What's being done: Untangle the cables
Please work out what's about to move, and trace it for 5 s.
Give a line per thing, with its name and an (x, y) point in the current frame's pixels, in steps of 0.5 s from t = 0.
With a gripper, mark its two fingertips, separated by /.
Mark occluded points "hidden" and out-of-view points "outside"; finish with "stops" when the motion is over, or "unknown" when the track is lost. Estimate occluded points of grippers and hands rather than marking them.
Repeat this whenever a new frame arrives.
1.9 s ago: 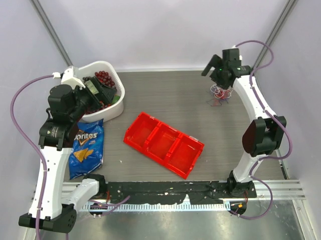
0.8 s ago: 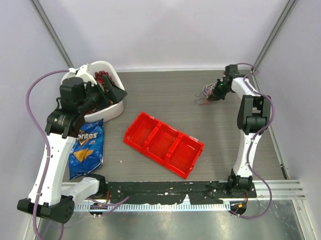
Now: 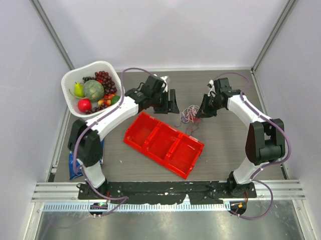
white cable: (190, 113) (192, 116) (192, 117) (192, 117) (193, 112) (194, 106) (196, 101) (198, 93) (202, 80) (170, 74) (152, 110)
white cable: (190, 114) (191, 117) (192, 118) (192, 118) (193, 116) (194, 112) (194, 111) (188, 114) (190, 114) (195, 115) (196, 116)
purple cable: (190, 123) (191, 124) (191, 125) (191, 125) (192, 122) (193, 119) (195, 117) (195, 120) (199, 122) (203, 123) (204, 124)
robot's left gripper: (168, 112)/(179, 112) (185, 109)/(192, 105) (190, 115)/(195, 110) (196, 111)/(196, 110) (193, 104)/(194, 104) (197, 84)/(197, 84) (201, 83)/(201, 83) (213, 77)/(213, 76) (203, 62)/(203, 62) (172, 49)/(172, 49) (152, 96)/(152, 96)
robot's right gripper: (197, 116)/(197, 117) (196, 114)/(197, 114) (196, 116)/(197, 116) (197, 116)/(198, 116) (201, 118)/(205, 119) (194, 117)/(202, 120) (193, 105)/(202, 109) (193, 107)/(196, 109) (198, 114)/(201, 116) (200, 110)/(207, 115) (203, 104)/(211, 108)

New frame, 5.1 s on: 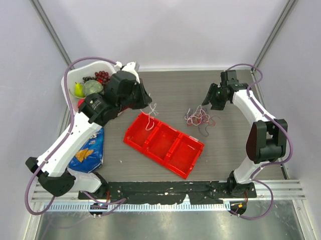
white cable: (150, 115) (145, 123) (143, 130) stops
robot's left gripper: (151, 99)/(151, 99) (144, 114)/(144, 114) (144, 127)/(145, 127) (144, 129)/(150, 129) (148, 116)/(164, 113) (176, 120)/(186, 119) (188, 125)/(193, 124) (187, 121)/(191, 119) (190, 118)/(193, 117) stops
robot's right gripper: (203, 105)/(211, 108) (204, 107)/(212, 111) (205, 110)/(213, 114) (206, 117)/(214, 120) (205, 115)/(211, 119) (195, 111)/(200, 114) (197, 117)/(199, 118) stops

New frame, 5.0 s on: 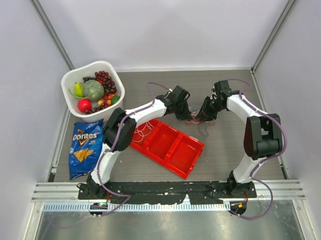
white cable: (196, 118) (196, 118) (194, 119) (198, 114) (202, 108) (206, 103) (211, 97) (207, 78) (168, 81) (151, 107) (143, 131)
robot's left gripper: (192, 119)/(192, 119) (194, 117)/(194, 117) (195, 113)/(195, 113) (201, 104)/(201, 104) (204, 93)/(204, 93) (205, 93)/(205, 93) (210, 83)/(210, 83) (206, 70)/(206, 70) (165, 65)/(166, 65) (144, 104)/(145, 104) (140, 122)/(141, 122)
robot's right gripper: (196, 118)/(199, 120) (196, 114)/(199, 116) (197, 113)/(203, 117) (198, 114)/(202, 116) (205, 108)/(213, 114) (202, 106)/(209, 112) (193, 112)/(197, 116) (197, 116)/(202, 120) (201, 114)/(208, 119) (201, 110)/(208, 115) (201, 110)/(208, 114)

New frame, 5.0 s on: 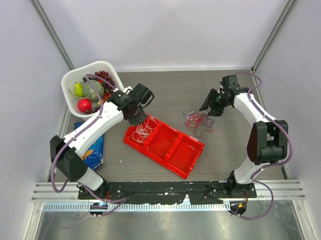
white cable: (143, 130) (140, 136) (139, 139) (139, 137) (140, 136) (142, 133) stops
robot's left gripper: (140, 123)/(140, 122) (137, 123)/(151, 115) (149, 122)/(161, 116) (119, 150)/(132, 139) (134, 145)/(135, 144) (140, 126)/(141, 126) (141, 127)/(145, 123) (138, 124)/(147, 117) (172, 112)/(181, 109) (185, 118)/(193, 118) (187, 121)/(196, 123)
robot's right gripper: (201, 110)/(208, 114) (203, 110)/(210, 114) (201, 114)/(209, 118) (199, 117)/(206, 120) (198, 116)/(205, 120) (199, 117)/(206, 120) (199, 116)/(206, 119) (199, 116)/(206, 119) (198, 116)/(204, 119) (200, 119)/(205, 122) (202, 122)/(207, 125)

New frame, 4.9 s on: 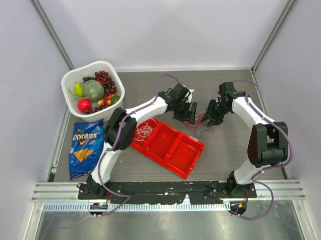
red cable: (195, 121) (195, 121) (195, 121) (196, 119) (200, 112) (202, 98) (200, 94) (197, 96) (197, 96) (197, 94) (195, 88)
purple cable: (206, 124) (206, 124) (206, 124) (206, 124) (205, 124) (204, 123) (202, 123) (201, 123) (201, 123) (201, 121) (201, 113)
white cable: (192, 121) (192, 121) (192, 121) (192, 120) (192, 119) (197, 117) (194, 118) (188, 120) (185, 119) (186, 112) (194, 102)
robot's left gripper: (185, 121)/(195, 124) (191, 116)/(198, 118) (193, 120)/(193, 120) (197, 116)/(198, 116) (199, 107)/(200, 107) (198, 86)/(198, 86) (200, 76)/(200, 76) (199, 79)/(199, 79) (200, 77)/(200, 77) (201, 78)/(201, 78) (191, 73)/(191, 73)
robot's right gripper: (202, 122)/(207, 125) (205, 118)/(211, 121) (203, 117)/(210, 122) (198, 117)/(205, 122) (197, 119)/(203, 124) (203, 119)/(209, 123) (206, 120)/(213, 124) (204, 104)/(213, 113) (188, 100)/(191, 111) (183, 101)/(184, 107) (192, 101)/(193, 105)

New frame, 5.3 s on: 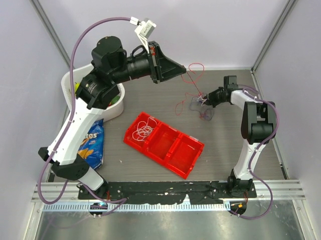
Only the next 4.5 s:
red cable: (190, 85) (200, 67) (182, 70) (178, 69) (179, 86) (176, 108) (170, 125) (163, 131) (157, 125) (157, 132)
purple cable: (204, 108) (215, 108) (221, 109) stops
white cable: (202, 101) (218, 102) (222, 103) stops
robot's left gripper: (186, 69)/(186, 69) (185, 56)/(185, 56) (175, 47)/(175, 47) (173, 48)/(174, 49) (177, 60)/(177, 60) (172, 90)/(172, 90) (154, 122)/(154, 122) (146, 125)/(146, 125) (141, 122)/(141, 122) (149, 118)/(149, 118)
robot's right gripper: (200, 101)/(200, 101) (217, 102)/(218, 103) (225, 102)/(225, 102) (217, 95)/(226, 102) (214, 101)/(223, 108) stops

